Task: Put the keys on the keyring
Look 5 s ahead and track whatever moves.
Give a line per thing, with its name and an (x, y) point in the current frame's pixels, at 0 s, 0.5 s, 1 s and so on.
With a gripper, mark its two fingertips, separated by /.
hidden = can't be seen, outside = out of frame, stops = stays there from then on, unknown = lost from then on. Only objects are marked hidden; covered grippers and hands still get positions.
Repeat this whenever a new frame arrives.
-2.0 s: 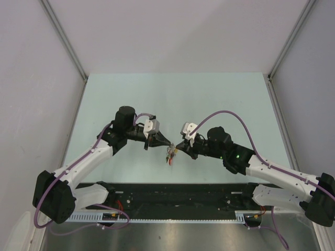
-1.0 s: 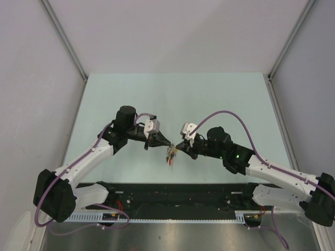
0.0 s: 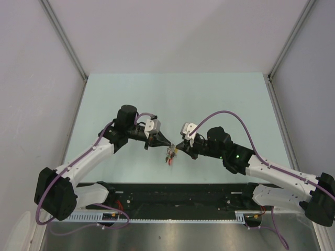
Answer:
robot's left gripper: (171, 145)/(171, 145) (172, 145)/(172, 145) (173, 147)/(173, 147) (174, 149)/(174, 149) (176, 152)/(176, 152) (175, 151)/(175, 151) stops

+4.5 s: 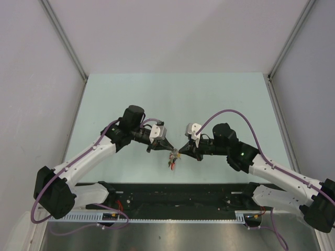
keyring with tagged keys: (173, 158) (173, 158) (173, 158) (172, 159) (172, 160) (173, 162) (169, 159) (158, 145) (146, 141) (144, 139) (143, 138)
key with yellow tag: (178, 154) (178, 154) (178, 155) (179, 156) (179, 157) (179, 154) (183, 152) (194, 155) (190, 159) (182, 151) (177, 149)
robot's left gripper: (174, 149)/(174, 149) (174, 149)/(174, 149) (174, 150)/(174, 150) (174, 151)/(174, 151) (174, 153)/(174, 153) (176, 155)/(176, 155) (170, 150)/(170, 150) (153, 136)/(153, 136) (141, 129)/(141, 129) (137, 128)/(137, 128) (137, 127)/(137, 127)
robot's right gripper: (179, 151)/(179, 151) (178, 151)/(178, 151) (178, 151)/(178, 151) (177, 152)/(177, 152) (177, 154)/(177, 154) (175, 150)/(175, 150) (182, 146)/(182, 146) (193, 153)/(193, 153) (189, 153)/(189, 153) (184, 146)/(184, 146) (180, 145)/(180, 145)

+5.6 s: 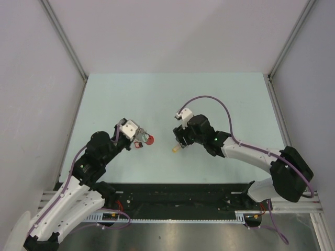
keyring with tagged keys: (143, 139) (143, 138) (144, 138) (144, 138) (144, 138) (143, 138) (143, 138) (143, 138) (144, 138) (148, 134) (154, 129)
key with yellow tag: (177, 148) (177, 148) (177, 148) (177, 148) (177, 148) (177, 148) (177, 148) (177, 148) (177, 143) (178, 125) (180, 120)
robot's left gripper: (137, 127)/(137, 127) (138, 128)/(138, 128) (138, 127)/(138, 127) (138, 127)/(138, 127) (138, 127)/(138, 127) (138, 127)/(138, 127) (138, 127)/(138, 127) (138, 127)/(138, 127) (139, 128)/(139, 128) (144, 124)/(144, 124) (151, 115)/(151, 115)
robot's right gripper: (177, 138)/(186, 130) (184, 147)/(191, 142) (180, 148)/(184, 145) (180, 146)/(183, 144) (180, 147)/(182, 145) (180, 146)/(182, 144) (180, 145)/(181, 143) (179, 145)/(180, 144) (179, 140)/(179, 140) (178, 118)/(178, 118) (182, 111)/(182, 111)

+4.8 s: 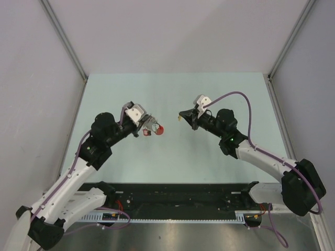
keyring with tagged keys: (152, 127) (157, 132) (162, 138) (165, 143) (168, 147) (172, 150) stops
key with yellow tag: (180, 117) (180, 124) (180, 130) (178, 136) (177, 141) (176, 145) stops
robot's left gripper: (149, 116)/(149, 116) (153, 117)/(153, 117) (159, 126)/(159, 126) (167, 136)/(167, 136) (169, 143)/(169, 143) stops
robot's right gripper: (180, 112)/(180, 112) (182, 117)/(182, 117) (181, 124)/(181, 124) (173, 136)/(173, 136) (175, 141)/(175, 141) stops

